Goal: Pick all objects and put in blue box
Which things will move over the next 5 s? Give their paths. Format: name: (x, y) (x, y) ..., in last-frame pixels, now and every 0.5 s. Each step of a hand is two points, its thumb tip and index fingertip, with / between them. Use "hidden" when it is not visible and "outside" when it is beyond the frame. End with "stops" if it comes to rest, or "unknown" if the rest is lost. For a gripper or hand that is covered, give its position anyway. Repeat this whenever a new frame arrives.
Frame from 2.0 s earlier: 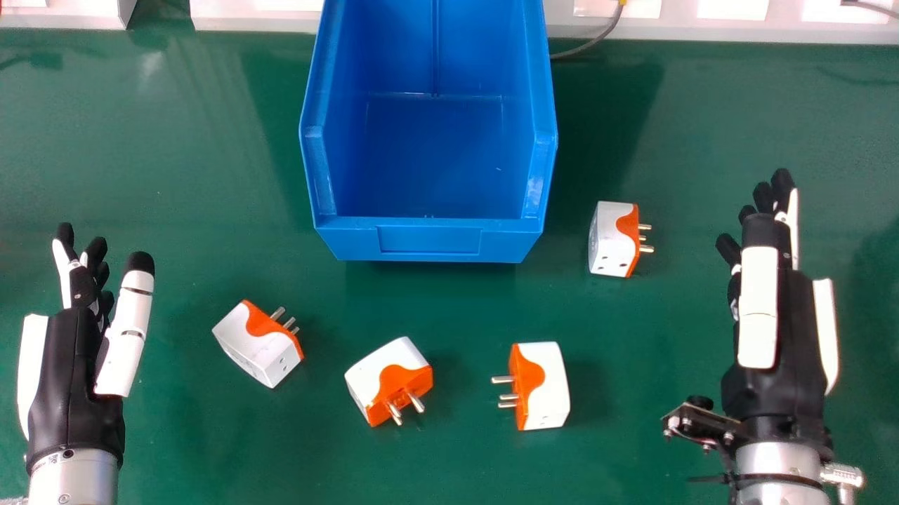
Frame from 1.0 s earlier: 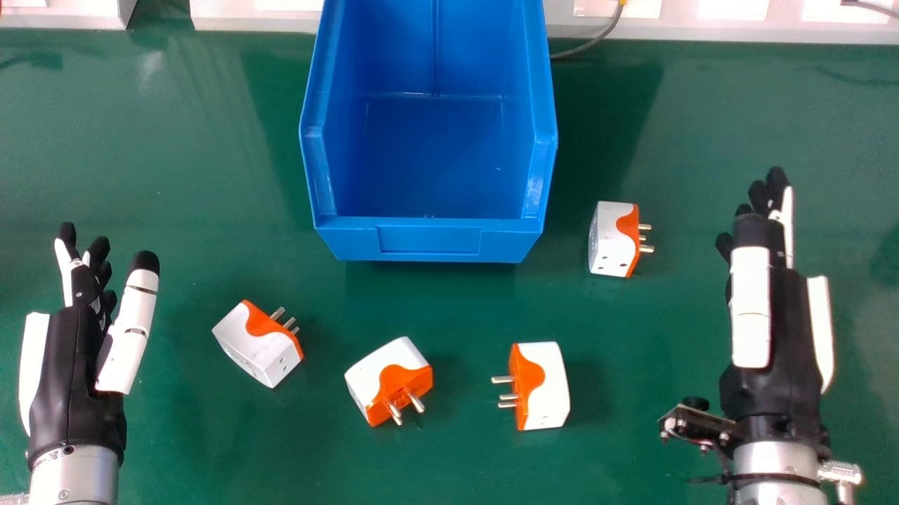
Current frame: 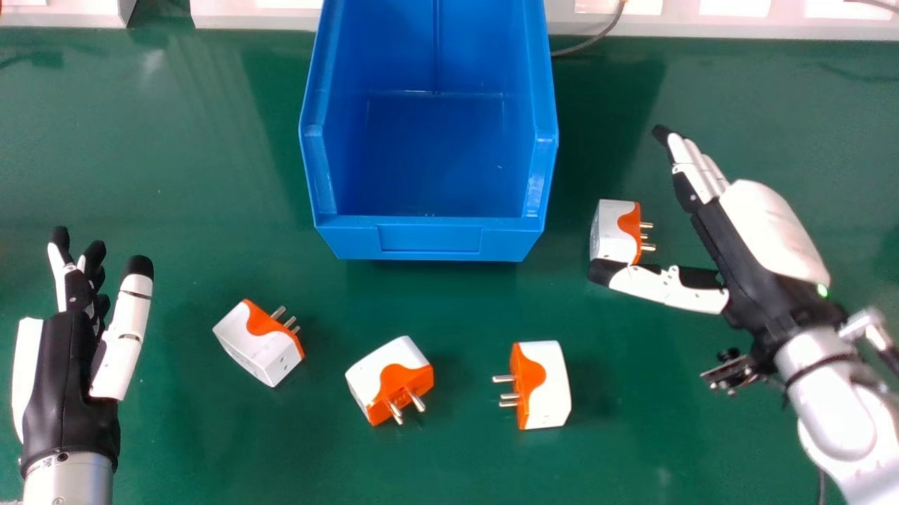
white and orange plug adapter: (618, 237) (618, 237) (618, 237) (618, 236) (619, 234) (620, 232) (625, 227) (631, 233) (641, 261) (552, 297) (434, 226)
left robot hand: (139, 262)/(60, 231) (138, 261)/(56, 229) (138, 258)/(55, 225) (138, 257)/(55, 223) (139, 257)/(57, 222) (140, 257)/(58, 221) (142, 256)/(58, 220) (144, 253)/(59, 217) (142, 255)/(57, 218) (144, 253)/(58, 218) (151, 249)/(67, 215)
right robot hand: (596, 271)/(657, 132) (612, 292)/(628, 163) (611, 287)/(621, 171) (609, 281)/(617, 178) (606, 274)/(616, 185) (605, 267)/(616, 190) (609, 263)/(621, 183) (620, 277)/(622, 189) (626, 318)/(630, 210) (538, 364)/(538, 239) (429, 295)/(416, 168)

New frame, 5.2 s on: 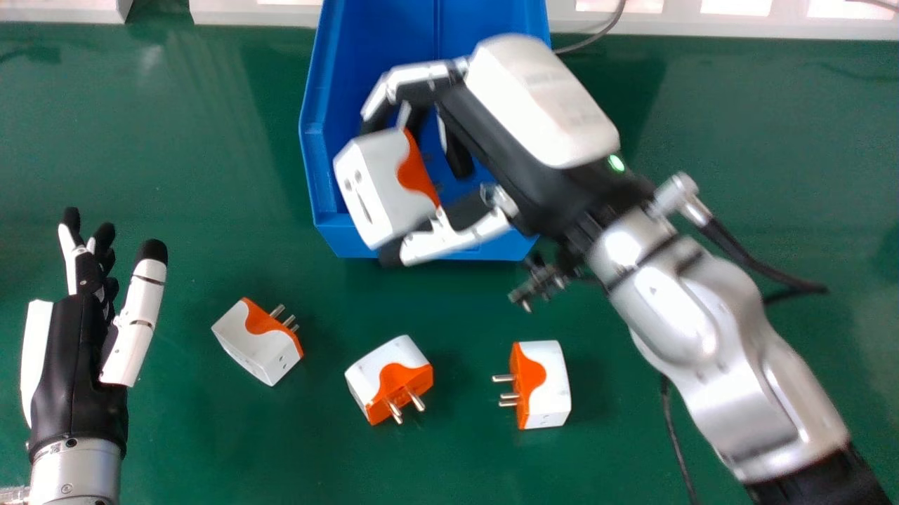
white and orange plug adapter: (386, 187) (380, 55) (411, 74) (410, 126) (391, 159) (388, 179) stops
white and orange plug adapter: (538, 384) (538, 384) (538, 384) (538, 384) (538, 384) (538, 384) (538, 384) (538, 384) (538, 384) (538, 374) (536, 350)
right robot hand: (386, 255)/(367, 129) (380, 117)/(368, 2) (411, 127)/(403, 25) (409, 164)/(406, 62) (389, 170)/(391, 60) (356, 155)/(372, 6) (366, 199)/(385, 49) (423, 316)/(436, 159) (476, 387)/(483, 247) (508, 418)/(509, 291) (508, 396)/(503, 276)

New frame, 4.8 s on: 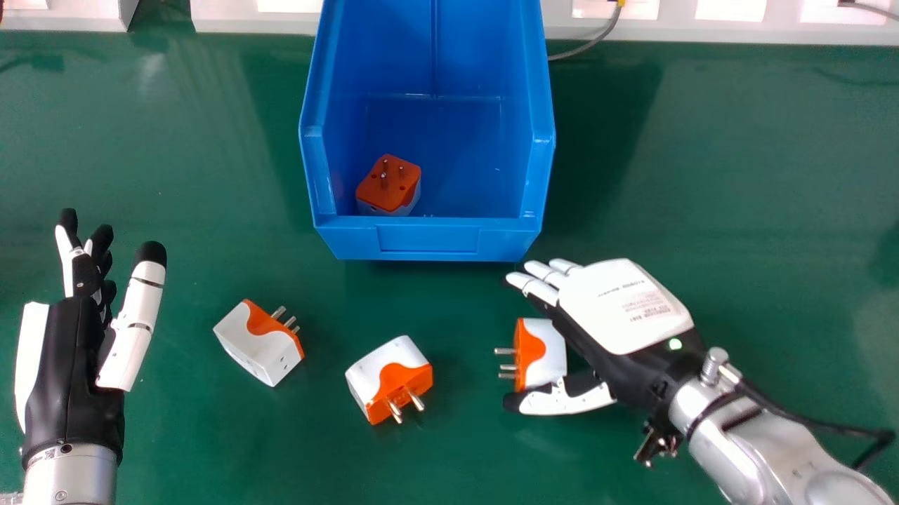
white and orange plug adapter: (538, 358) (532, 338) (512, 336) (492, 334) (433, 191) (426, 121) (427, 153) (424, 179) (464, 173) (475, 170) (475, 170)
left robot hand: (153, 250)/(67, 215) (155, 245)/(67, 209) (157, 242)/(70, 206) stops
right robot hand: (508, 401)/(506, 278) (508, 387)/(499, 274) (494, 395)/(479, 282) (480, 404)/(459, 290) (416, 261)/(399, 144) (409, 185)/(403, 80) (414, 205)/(407, 109) (385, 198)/(392, 84) (362, 164)/(389, 24) (368, 241)/(380, 86) (381, 348)/(369, 181)

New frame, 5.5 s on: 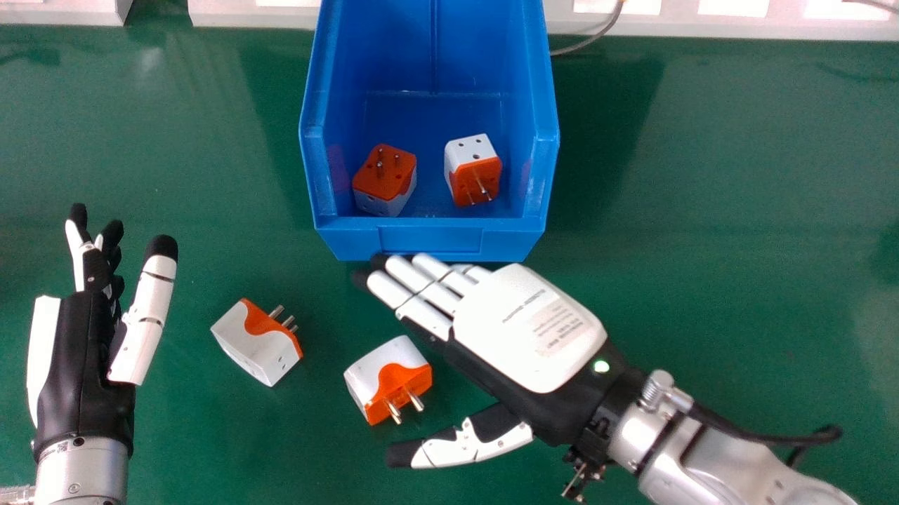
white and orange plug adapter: (391, 380) (391, 380) (387, 379) (388, 366) (406, 387) (410, 284) (409, 150) (420, 138) (423, 153) (432, 173) (438, 184)
right robot hand: (393, 454)/(358, 276) (398, 457)/(339, 321) (390, 449)/(335, 334) (392, 415)/(353, 339) (415, 448)/(375, 356) (404, 348)/(377, 247) (385, 216)/(374, 108) (402, 195)/(393, 98) (413, 202)/(407, 117) (384, 181)/(406, 73) (347, 145)/(396, 16)

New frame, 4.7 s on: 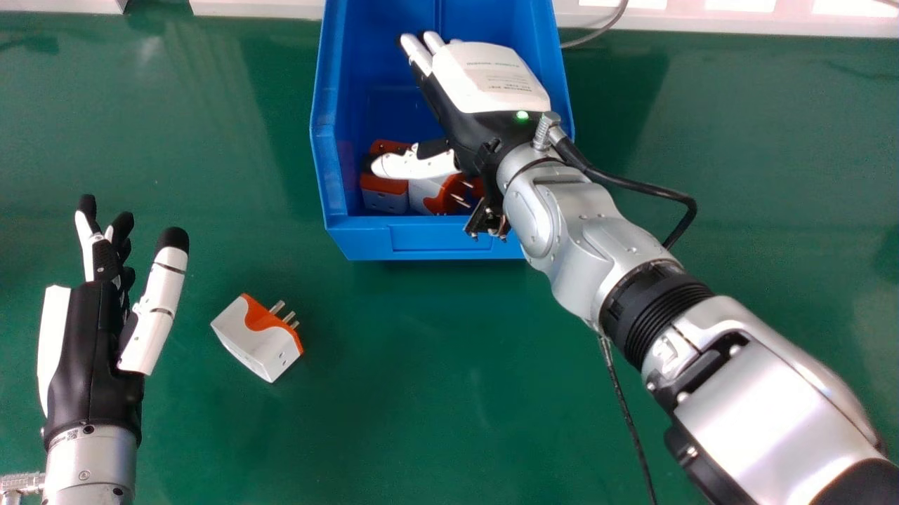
white and orange plug adapter: (258, 341) (258, 341) (258, 341) (258, 341) (258, 341) (258, 341) (258, 341) (262, 341) (281, 340) (300, 340) (299, 349)
left robot hand: (174, 236)/(87, 199) (177, 236)/(90, 202) (171, 237)/(86, 203) (163, 233)/(88, 196) (133, 227)/(80, 198) (119, 222)/(73, 193) (124, 221)/(78, 191) (131, 220)/(85, 191) (133, 221)/(87, 192) stops
right robot hand: (365, 166)/(403, 39) (336, 132)/(391, 0) (344, 292)/(367, 104) (332, 433)/(302, 247) (273, 447)/(209, 286) (260, 408)/(194, 280) (276, 402)/(209, 288) (296, 403)/(226, 299) (317, 389)/(244, 307) (337, 376)/(263, 314) (336, 383)/(262, 322)

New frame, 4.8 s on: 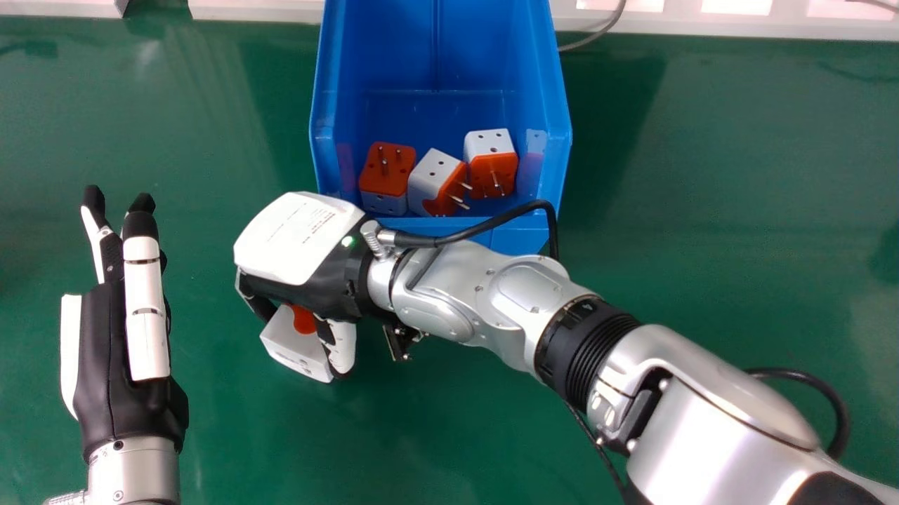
white and orange plug adapter: (303, 339) (309, 340) (342, 307) (394, 197) (414, 139) (405, 124) (403, 128) hidden hidden (472, 104) (472, 104)
left robot hand: (139, 219)/(93, 191) (138, 219)/(90, 191) (134, 217)/(88, 190) (135, 215)/(90, 188) (135, 216)/(89, 189) (136, 217)/(90, 191) (138, 220)/(93, 194) (138, 223)/(93, 196) (131, 227)/(87, 199) (121, 235)/(76, 207) (111, 241)/(66, 213)
right robot hand: (341, 373)/(267, 316) (343, 380)/(275, 307) (370, 358)/(312, 262) (414, 251)/(375, 147) (425, 189)/(399, 90) (408, 169)/(392, 70) (392, 167)/(388, 58) (391, 146)/(389, 0) (378, 151)/(409, 0) (418, 344)/(436, 174) (458, 440)/(472, 268)

